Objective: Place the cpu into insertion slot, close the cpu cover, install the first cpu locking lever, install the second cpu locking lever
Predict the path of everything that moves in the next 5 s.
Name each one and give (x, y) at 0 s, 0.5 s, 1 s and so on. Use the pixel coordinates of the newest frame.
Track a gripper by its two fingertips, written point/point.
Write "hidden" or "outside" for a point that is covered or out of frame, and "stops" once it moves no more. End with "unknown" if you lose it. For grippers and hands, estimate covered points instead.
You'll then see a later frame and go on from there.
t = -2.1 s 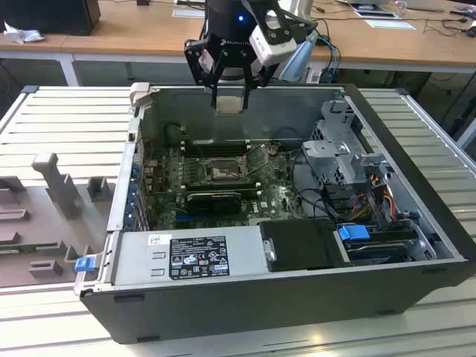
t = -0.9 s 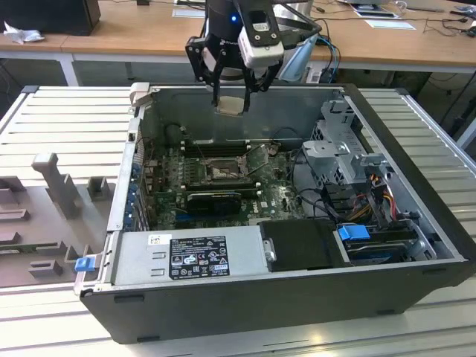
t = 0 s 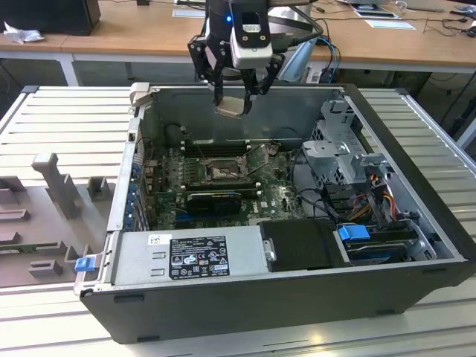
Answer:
silver CPU chip: (231, 107) (231, 108) (232, 109) (232, 110) (233, 112) (234, 114) (235, 116) (235, 118) (236, 121) (236, 124) (237, 127)
gripper: (245, 112)/(221, 105) (245, 113)/(222, 105) (246, 115)/(224, 105) (246, 117)/(225, 106) (245, 119)/(226, 107) (245, 121)/(228, 109) (244, 124)/(230, 111) (243, 127)/(232, 112) (243, 129)/(233, 114) (241, 132)/(235, 117) (240, 136)/(236, 120)

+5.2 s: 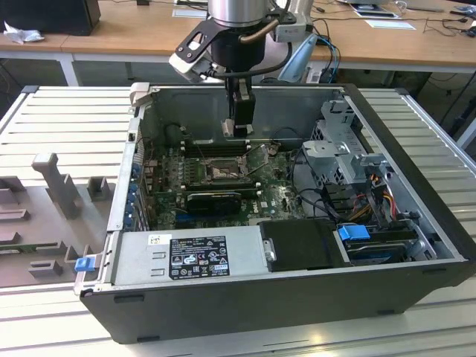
silver CPU chip: (237, 128) (236, 132) (235, 136) (234, 139) (233, 141) (233, 142) (232, 144) (232, 146) (232, 149) (232, 151) (231, 154)
gripper: (239, 137)/(236, 121) (237, 142)/(235, 126) (235, 146)/(233, 130) (234, 148)/(233, 132) (234, 150)/(232, 134) (233, 152)/(232, 136) (233, 154)/(232, 138) (233, 156)/(232, 140) (233, 159)/(231, 143) (233, 161)/(231, 145) (233, 164)/(230, 148)

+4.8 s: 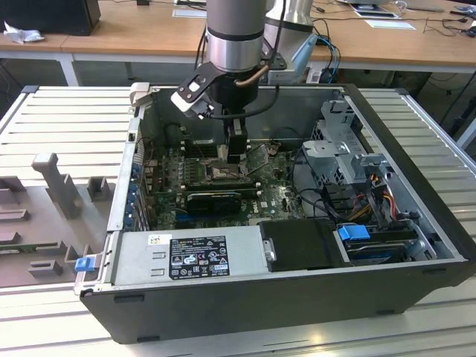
silver CPU chip: (231, 152) (231, 155) (230, 157) (229, 159) (227, 163) (226, 165) stops
gripper: (233, 163)/(230, 147) (232, 166)/(230, 150) (231, 167)/(229, 151) (229, 167)/(227, 152) (227, 172)/(225, 157) (226, 175)/(225, 160) stops

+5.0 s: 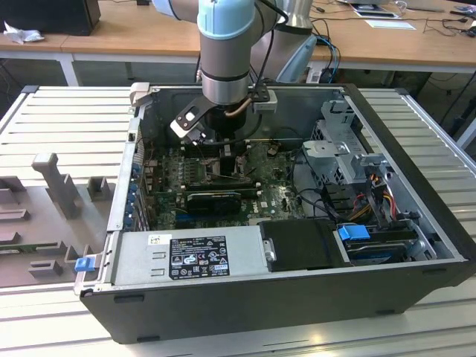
gripper: (226, 178)/(224, 161) (226, 174)/(224, 157) (225, 170)/(225, 160) (225, 163)/(225, 163) (225, 162)/(225, 162) (225, 161)/(225, 161) (227, 160)/(227, 159) (228, 157)/(228, 156) (231, 153)/(231, 153) (241, 145)/(241, 145) (249, 142)/(248, 141)

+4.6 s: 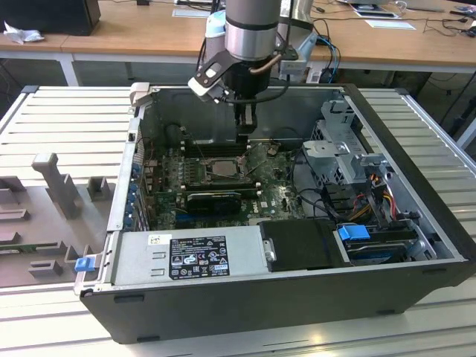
gripper: (241, 143)/(241, 143) (251, 142)/(251, 141) (265, 142)/(265, 141) (271, 144)/(271, 144) (271, 147)/(271, 147) (274, 148)/(274, 148) (275, 151)/(275, 151) (276, 153)/(276, 153) (274, 153)/(274, 153) (270, 153)/(270, 153) (268, 153)/(268, 153)

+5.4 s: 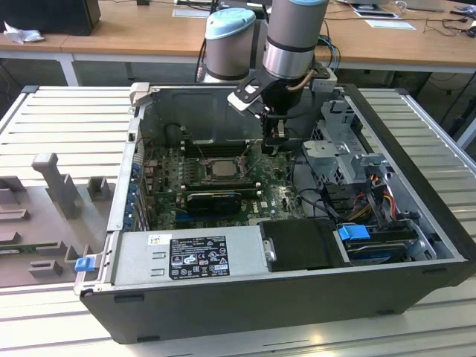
metal CPU socket cover: (251, 158) (250, 157) (248, 157) (247, 157) (246, 156) (245, 156) (245, 156) (244, 156) (243, 156) (242, 156) (230, 165)
gripper: (266, 153)/(266, 153) (263, 153)/(263, 153) (262, 153)/(262, 153) (261, 153)/(261, 153) (259, 153)/(259, 153) (258, 153)/(258, 153) (257, 153)/(257, 153) (257, 153)/(256, 153) (255, 153)/(255, 153) (252, 153)/(252, 153) (246, 154)/(246, 154)

